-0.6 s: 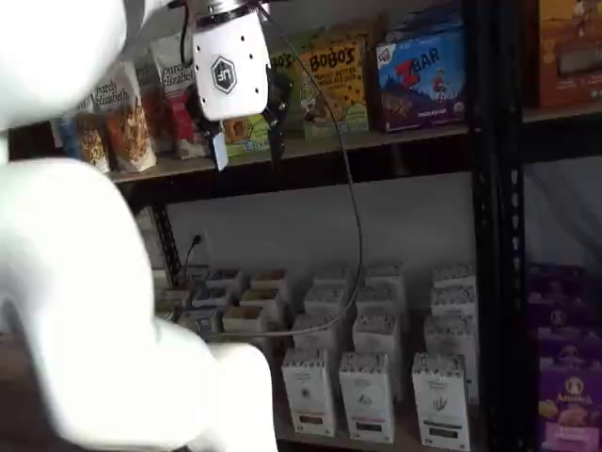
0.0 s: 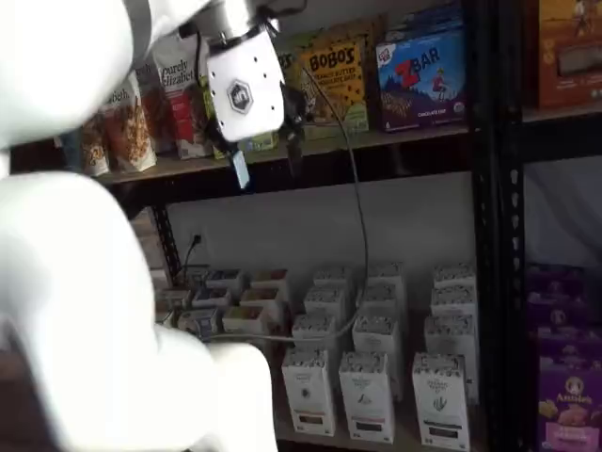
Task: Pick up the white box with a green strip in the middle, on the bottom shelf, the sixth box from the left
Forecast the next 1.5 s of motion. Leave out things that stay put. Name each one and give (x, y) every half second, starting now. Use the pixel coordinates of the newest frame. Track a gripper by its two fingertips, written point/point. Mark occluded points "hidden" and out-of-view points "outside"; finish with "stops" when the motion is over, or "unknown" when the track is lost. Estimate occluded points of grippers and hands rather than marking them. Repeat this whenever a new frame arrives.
gripper: (245, 178)/(294, 167) (285, 244)/(333, 239) (321, 300)/(366, 298) (334, 332)/(376, 331)

